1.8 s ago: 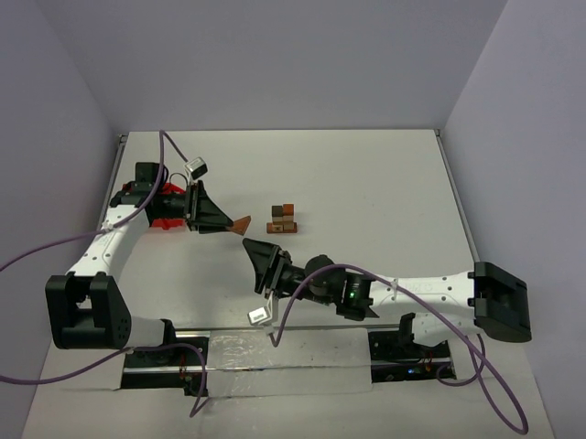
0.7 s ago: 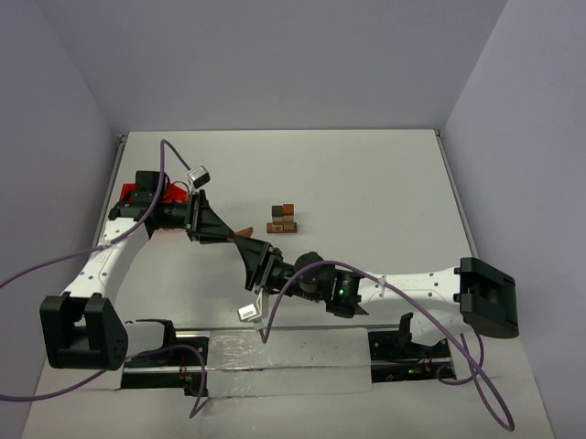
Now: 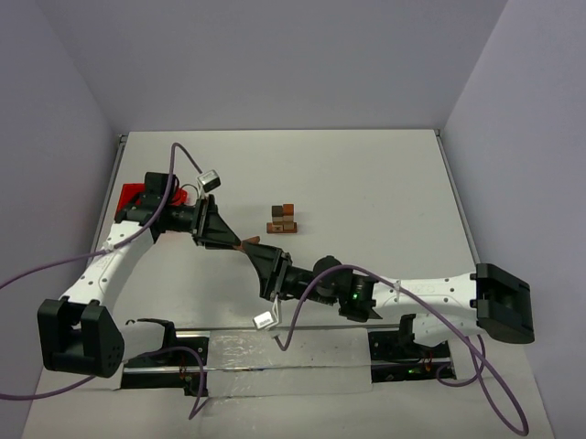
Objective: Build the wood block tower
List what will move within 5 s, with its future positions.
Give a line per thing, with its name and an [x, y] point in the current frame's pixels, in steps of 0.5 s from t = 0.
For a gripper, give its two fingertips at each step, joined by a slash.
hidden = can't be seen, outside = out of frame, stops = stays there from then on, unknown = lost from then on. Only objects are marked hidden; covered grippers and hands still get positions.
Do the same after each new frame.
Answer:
brown triangular wood block: [248, 243] [249, 244] [250, 245] [255, 238] [280, 201] [285, 198] [288, 195] [286, 201] [282, 206] stops
left gripper: [241, 242]/[235, 249] [242, 242]/[239, 251] [243, 242]/[243, 254] [238, 236]/[239, 247] [214, 211]/[214, 214] [214, 212]/[214, 216] [214, 213]/[213, 217] [214, 202]/[213, 205] [215, 196]/[214, 199] stops
right gripper: [244, 241]/[242, 246] [246, 243]/[244, 248] [248, 245]/[247, 249] [255, 238]/[255, 243] [281, 196]/[284, 206] [286, 190]/[289, 202] [290, 186]/[293, 199] [287, 191]/[290, 203] [284, 198]/[288, 208] stops

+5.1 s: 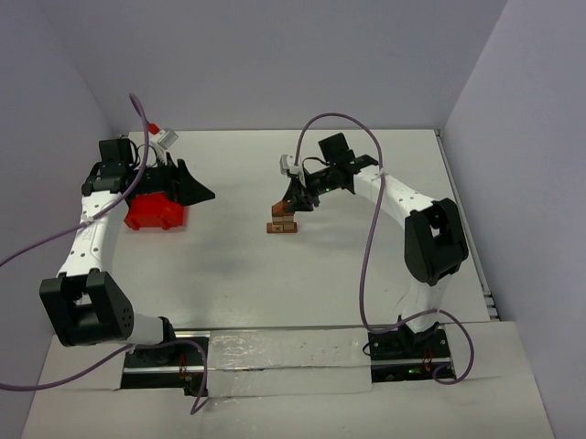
right gripper: [282, 200]/[286, 210] [281, 198]/[285, 208] [281, 196]/[285, 206] [283, 195]/[287, 205] [284, 195]/[287, 205] [283, 197]/[287, 207] [283, 198]/[286, 208] [282, 198]/[286, 208] [282, 199]/[285, 208] [282, 199]/[285, 209] [284, 188]/[286, 207]

